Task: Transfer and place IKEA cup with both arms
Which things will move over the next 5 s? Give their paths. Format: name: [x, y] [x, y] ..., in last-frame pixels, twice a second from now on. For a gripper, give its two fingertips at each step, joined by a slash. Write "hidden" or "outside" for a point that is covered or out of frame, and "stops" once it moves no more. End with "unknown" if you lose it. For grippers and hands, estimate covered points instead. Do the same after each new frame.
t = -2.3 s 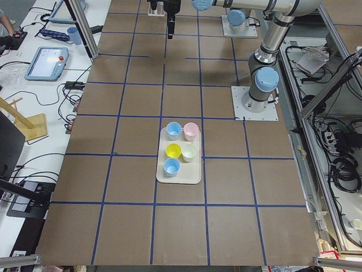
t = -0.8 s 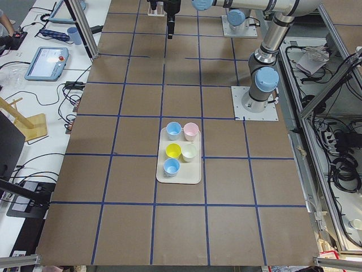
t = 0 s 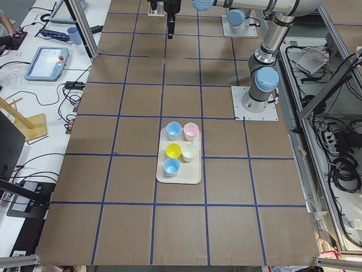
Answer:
robot's left gripper: [170, 39]/[170, 28] [170, 39]/[170, 28] [170, 40]/[170, 28] [170, 39]/[170, 26] [169, 37]/[166, 20] [168, 29]/[163, 10] [166, 21]/[160, 3] [162, 13]/outside [167, 7]/outside [168, 4]/outside outside

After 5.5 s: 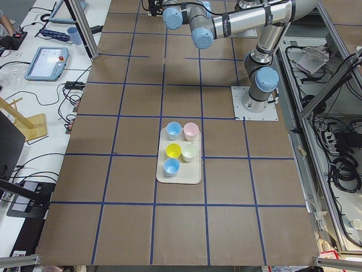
grey plastic cup: hidden hidden hidden hidden hidden [164, 31] [165, 48] [168, 81] [173, 109] [178, 131] [182, 146]
robot's left gripper: outside outside outside outside outside [164, 11]/[164, 10] [165, 44]/[165, 44] [167, 78]/[167, 77] [172, 106]/[172, 105] [184, 130]/[184, 129] [191, 149]/[191, 148]

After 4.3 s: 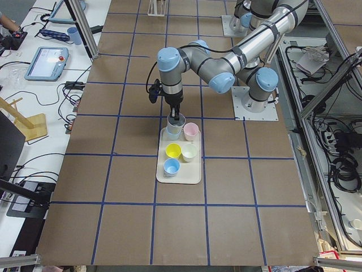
grey plastic cup: [175, 124] [180, 139] [185, 154] [189, 165] [192, 170] stops
robot's left gripper: [177, 119]/[177, 118] [189, 141]/[189, 141] [192, 154]/[193, 153] [198, 164]/[199, 163] [198, 169]/[199, 168] [196, 170]/[197, 169] [191, 172]/[202, 166] [190, 167]/[203, 157] [187, 140]/[199, 128] [183, 99]/[191, 86] [180, 70]/[183, 58]

